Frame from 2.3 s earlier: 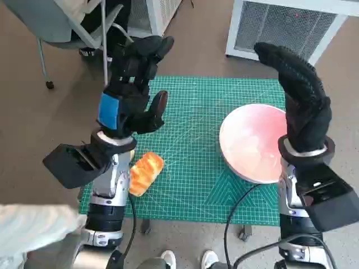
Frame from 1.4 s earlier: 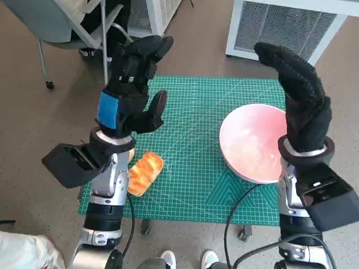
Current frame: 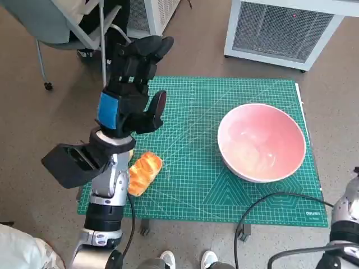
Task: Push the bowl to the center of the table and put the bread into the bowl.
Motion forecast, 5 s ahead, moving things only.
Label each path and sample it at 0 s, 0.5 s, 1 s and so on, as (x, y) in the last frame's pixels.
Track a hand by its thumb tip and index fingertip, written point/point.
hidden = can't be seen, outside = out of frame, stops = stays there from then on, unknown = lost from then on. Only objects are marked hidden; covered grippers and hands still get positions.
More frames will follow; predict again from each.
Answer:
pink bowl: (262, 143) (262, 143) (258, 141) (251, 136) (238, 132) (221, 131) (214, 131) stops
left robot hand: (163, 92)/(171, 39) (158, 91)/(166, 39) (155, 92)/(162, 41) (150, 94)/(157, 42) (141, 96)/(145, 45) (134, 98)/(137, 48) (131, 102)/(134, 53) (130, 125)/(125, 75) (126, 157)/(125, 105) (134, 176)/(137, 128) (144, 190)/(151, 145)
right robot hand: outside (358, 121)/(354, 114) (349, 111)/(332, 105) (333, 105)/(308, 99) (313, 101)/(287, 96) (294, 95)/(268, 92) (288, 87)/(263, 85) (303, 56)/(271, 48) (300, 62)/(253, 30) (296, 72)/(244, 34) (293, 78)/(239, 39)

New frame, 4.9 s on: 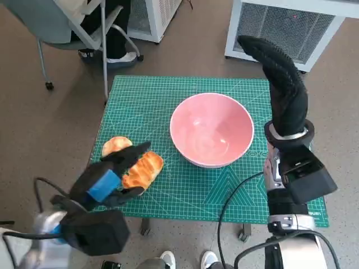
oblong ridged bread loaf: (142, 174) (142, 174) (143, 168) (140, 160) (140, 157) (152, 167) (165, 162) (174, 124) (195, 99) (211, 96) (209, 106)
round bread bun: (118, 152) (118, 152) (118, 150) (111, 148) (108, 146) stops
left robot hand: (142, 189)/(149, 144) (151, 192)/(156, 149) (153, 185)/(155, 145) (151, 176)/(149, 138) (148, 170)/(150, 137) (156, 177)/(162, 151) (169, 175)/(177, 147) (176, 143)/(188, 106) (193, 119)/(212, 82) (208, 115)/(232, 78) (207, 125)/(235, 83)
right robot hand: (293, 78)/(240, 39) (293, 78)/(238, 39) (295, 80)/(241, 41) (297, 80)/(244, 41) (297, 81)/(244, 43) (296, 82)/(241, 45) (295, 82)/(240, 44) (298, 83)/(243, 45) (301, 84)/(247, 45) (304, 85)/(251, 46) (308, 86)/(255, 47)

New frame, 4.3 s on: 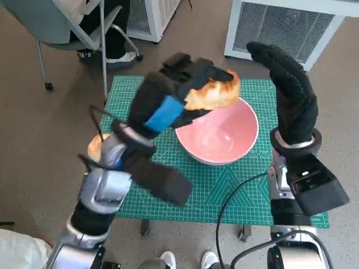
oblong ridged bread loaf: (212, 92) (210, 102) (208, 112) (206, 122) (210, 131) (215, 140) stops
left robot hand: (208, 111)/(232, 77) (207, 121)/(234, 81) (206, 130)/(236, 85) (205, 140)/(238, 90) (151, 131)/(173, 78) (96, 123)/(109, 67) (99, 133)/(112, 83) (102, 143)/(114, 99) (104, 152)/(118, 113) (107, 157)/(120, 122) (107, 159)/(121, 130)
right robot hand: (303, 85)/(249, 46) (307, 85)/(253, 47) (310, 86)/(257, 47) (314, 87)/(261, 48) stops

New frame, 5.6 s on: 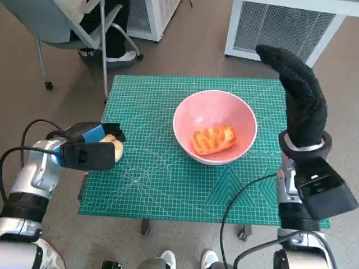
round bread bun: (108, 148) (121, 116) (152, 85) (188, 89) (203, 111) (215, 127) (214, 122) (213, 119) stops
left robot hand: (108, 159)/(123, 139) (123, 132)/(139, 106) (154, 103)/(172, 75) (185, 106)/(209, 77) (195, 122)/(223, 91) (203, 131)/(232, 94) (203, 111)/(218, 51) (199, 98)/(205, 27) (191, 96)/(196, 29) (189, 96)/(195, 32) (187, 95)/(195, 35)
right robot hand: (314, 86)/(258, 49) (314, 86)/(258, 48) (314, 86)/(257, 48) (317, 86)/(259, 47) (322, 88)/(264, 48) (327, 89)/(269, 48) (332, 86)/(271, 43) (337, 82)/(272, 38) (338, 77)/(272, 33) (338, 75)/(270, 31) (334, 75)/(267, 32)

